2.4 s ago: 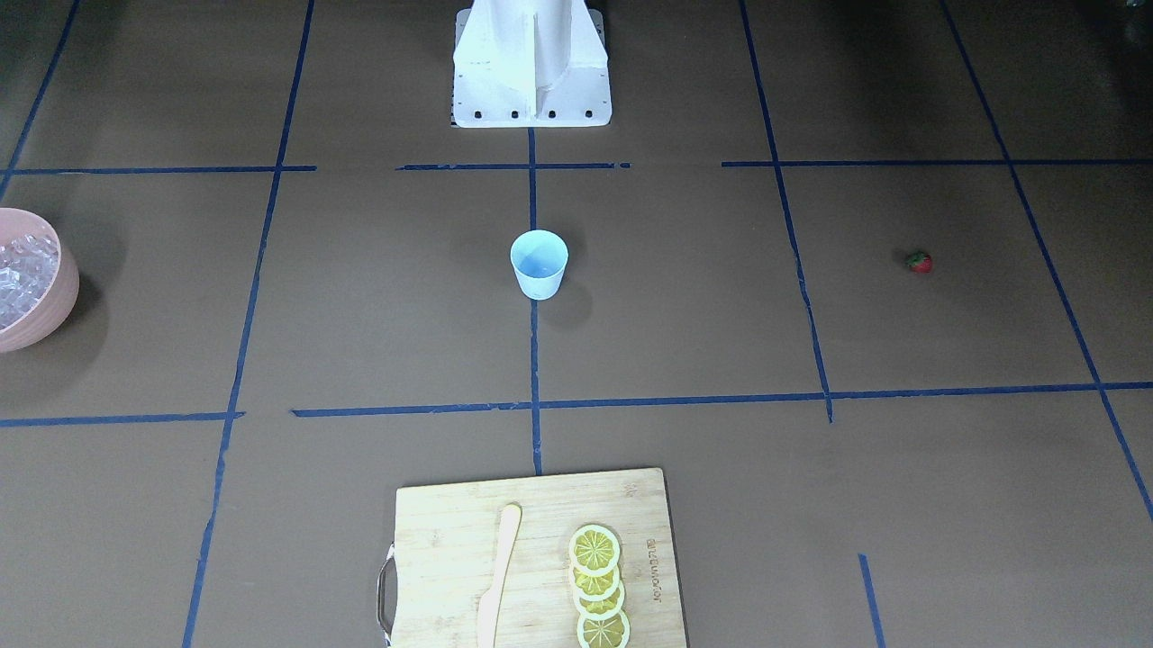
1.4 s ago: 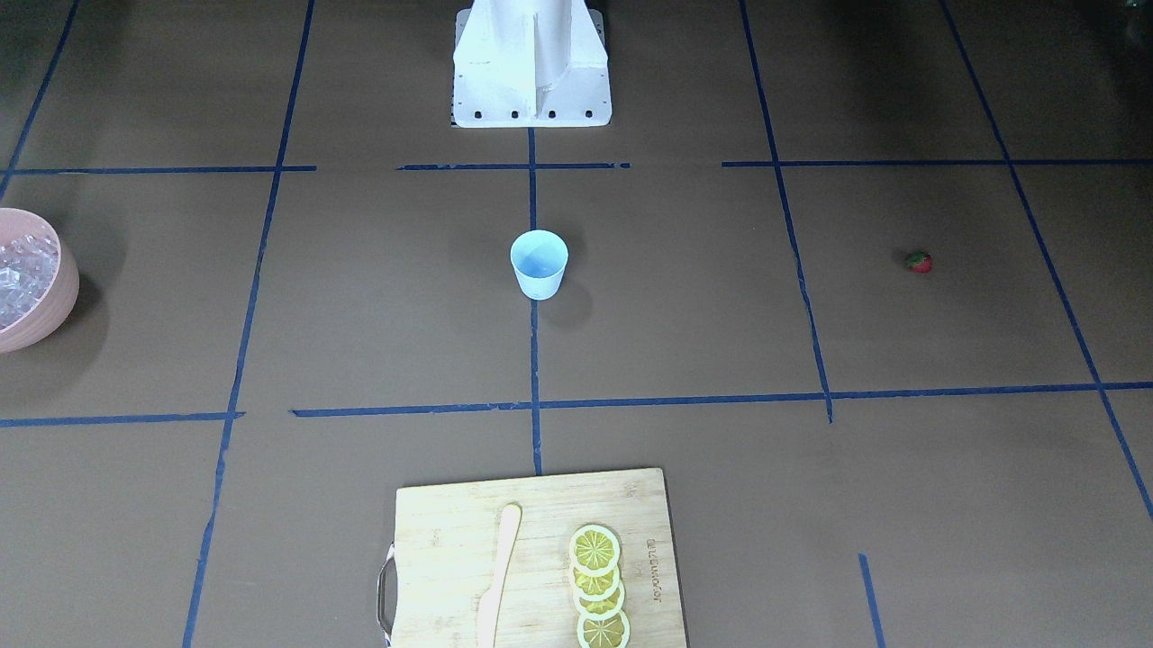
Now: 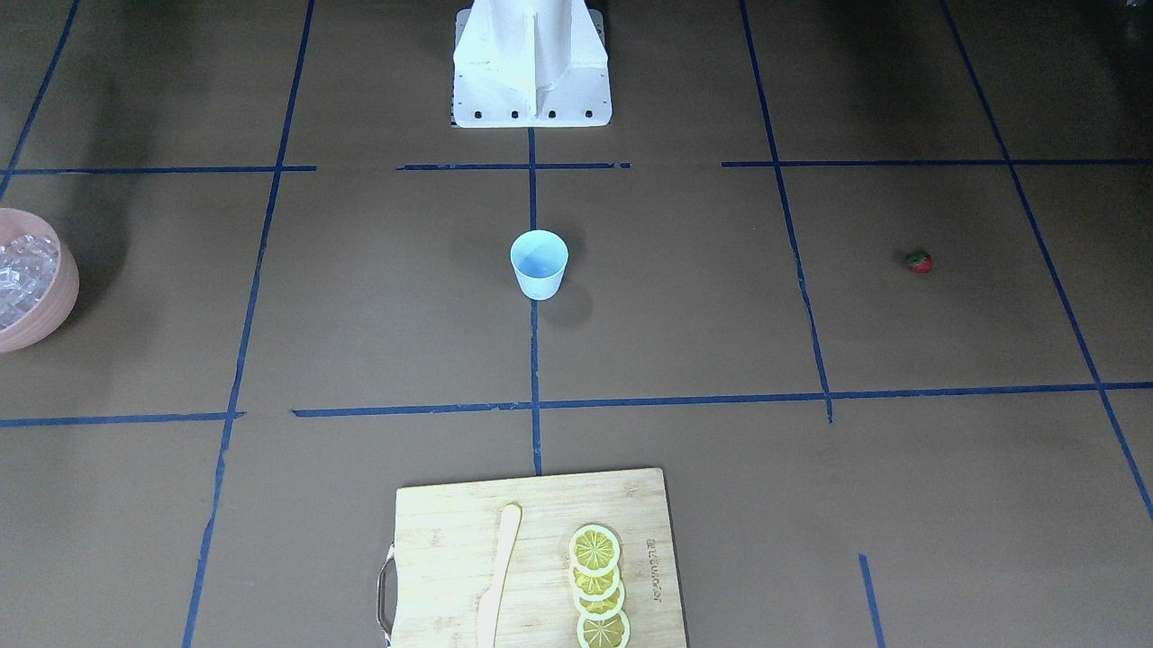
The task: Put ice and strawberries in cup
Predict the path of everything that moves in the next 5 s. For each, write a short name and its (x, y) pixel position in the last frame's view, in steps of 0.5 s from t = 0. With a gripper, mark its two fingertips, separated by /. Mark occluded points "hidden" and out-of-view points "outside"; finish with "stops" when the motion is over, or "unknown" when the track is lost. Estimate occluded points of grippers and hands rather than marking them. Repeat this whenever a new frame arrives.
robot's right gripper: outside (14, 261)/outside (19, 261)/outside (3, 251)/outside (11, 248)/outside (19, 248)/outside (20, 253)/outside (18, 259)/outside (11, 275)/(1, 289) (4, 272)/outside outside

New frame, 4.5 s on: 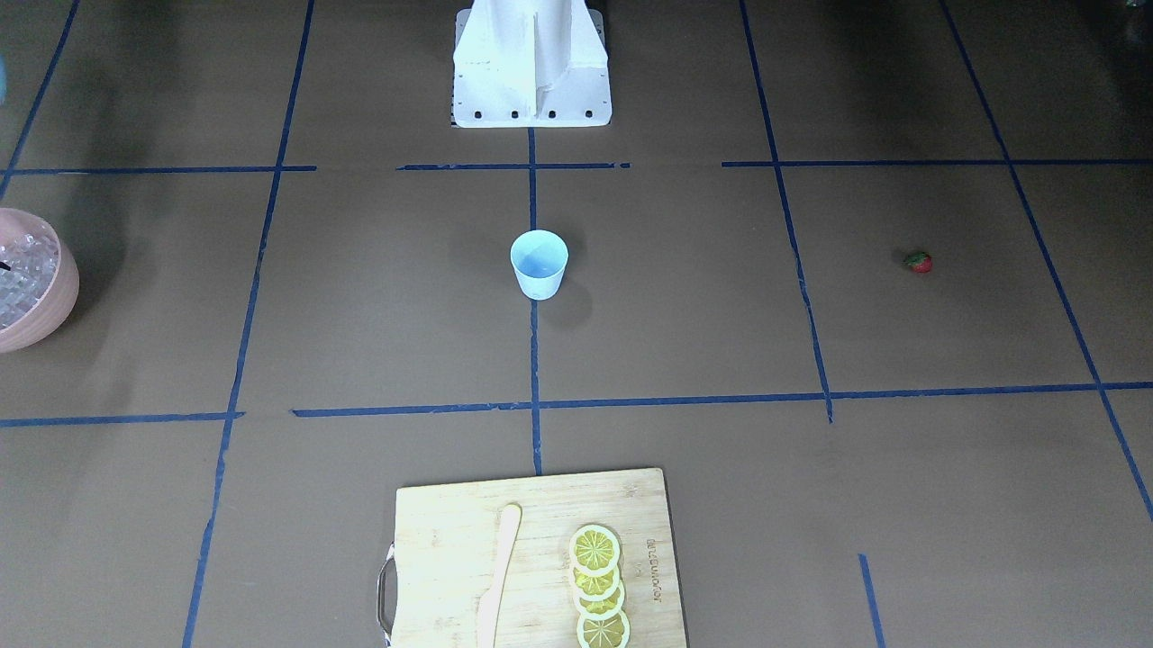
clear ice cube: hidden hidden hidden hidden hidden hidden (233, 269) (351, 248) (414, 244) (477, 240) (540, 236)
robot's right gripper: (5, 273)/outside outside outside outside (3, 248)/outside (104, 269)/(85, 274) (257, 255)/(237, 258) (398, 233)/(379, 235) (512, 227)/(495, 228) (551, 225)/(534, 225) (552, 226)/(535, 226)

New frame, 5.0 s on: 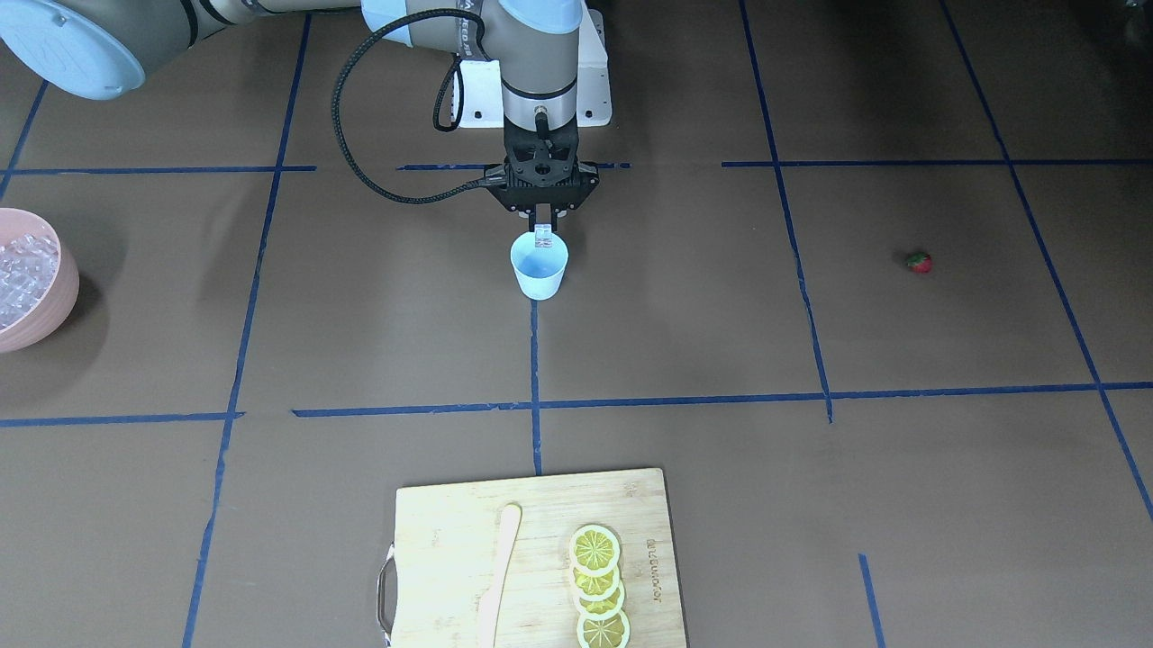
robot's right gripper: (553, 226)/(534, 227) (570, 221)/(511, 224) (545, 215)/(476, 222) (409, 210)/(335, 225) (234, 230)/(154, 252) (49, 218)/outside outside outside outside (7, 286)/outside (3, 290)/outside

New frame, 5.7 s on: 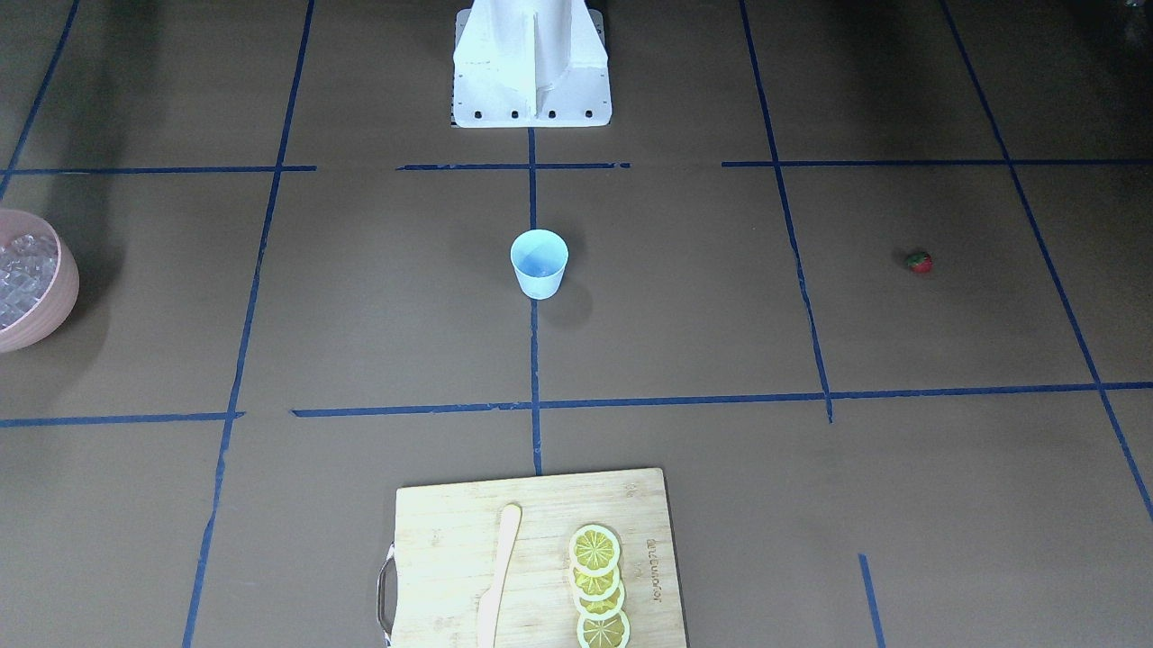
clear ice cube: hidden hidden hidden (205, 243) (378, 214) (453, 217) (527, 219) (536, 245) (535, 268) stops
robot's right gripper: outside outside outside (213, 248)/(193, 252) (401, 218)/(383, 221) (523, 220)/(506, 221) (547, 222)/(530, 223) (556, 224)/(518, 225) (572, 215)/(503, 219) (530, 213)/(458, 219) (358, 211)/(281, 226)

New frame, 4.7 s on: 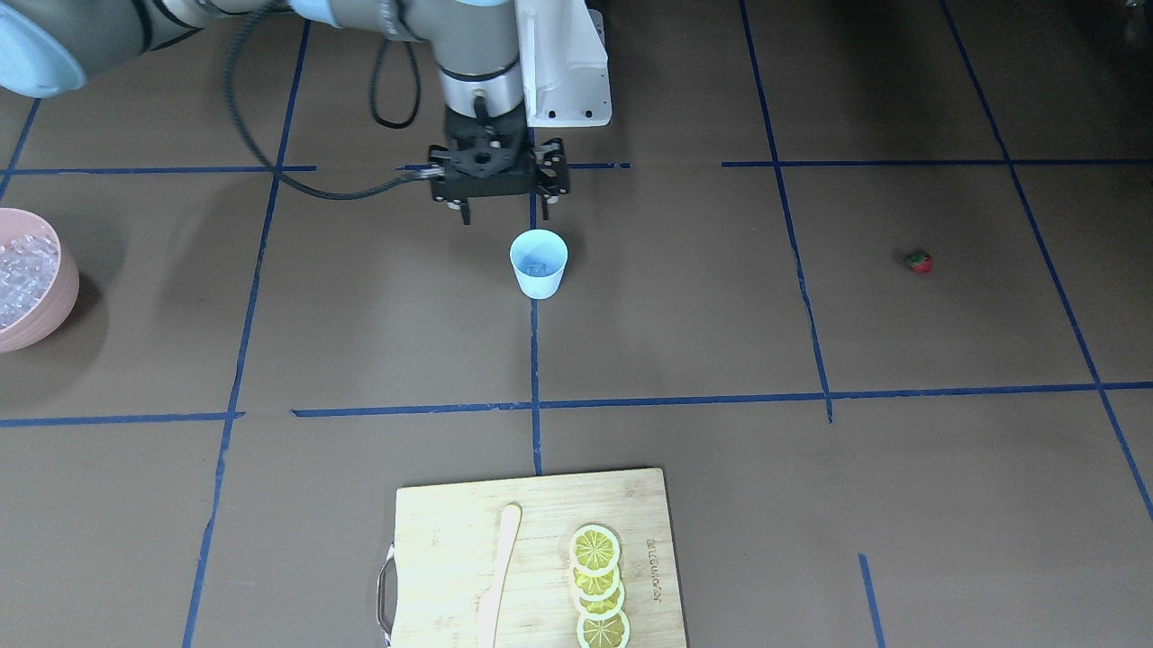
robot's right gripper: (461, 209)/(388, 220) (261, 222)/(178, 240) (64, 212)/outside outside outside outside outside outside (3, 269)/outside (5, 269)/outside outside

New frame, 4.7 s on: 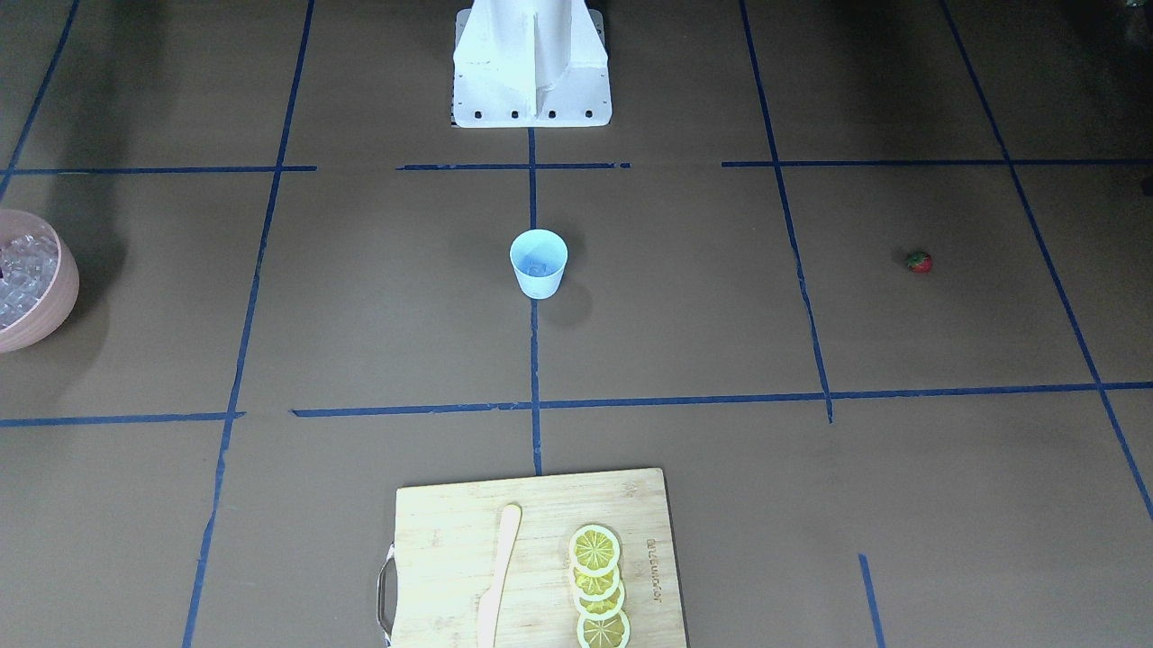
clear ice cube: hidden hidden hidden hidden (208, 261) (385, 243) (469, 245) (513, 255) (537, 262) stops
robot's right gripper: (3, 273)/outside outside outside (57, 266)/(35, 270) (252, 277)/(231, 279) (415, 250)/(394, 251) (529, 238)/(509, 238) (546, 233)/(526, 233) (562, 228)/(513, 229) (569, 227)/(501, 228) (539, 252)/(468, 253)

